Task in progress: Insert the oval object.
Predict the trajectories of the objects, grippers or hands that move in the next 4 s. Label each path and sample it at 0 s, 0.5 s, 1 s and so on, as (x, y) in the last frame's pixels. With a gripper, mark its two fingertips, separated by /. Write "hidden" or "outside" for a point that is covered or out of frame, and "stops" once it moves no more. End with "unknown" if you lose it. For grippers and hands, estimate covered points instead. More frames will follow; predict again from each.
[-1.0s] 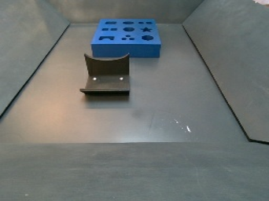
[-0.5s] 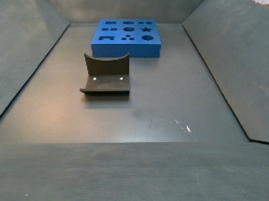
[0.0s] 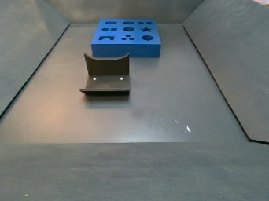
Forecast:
light blue oval peg: hidden hidden (136, 2) (133, 3) (133, 6) (126, 11) (127, 11) (128, 15) (129, 19)
robot gripper: outside outside outside outside outside (122, 8)/(129, 6) (124, 8)/(131, 6) (125, 14)/(132, 12) (126, 21)/(132, 19)

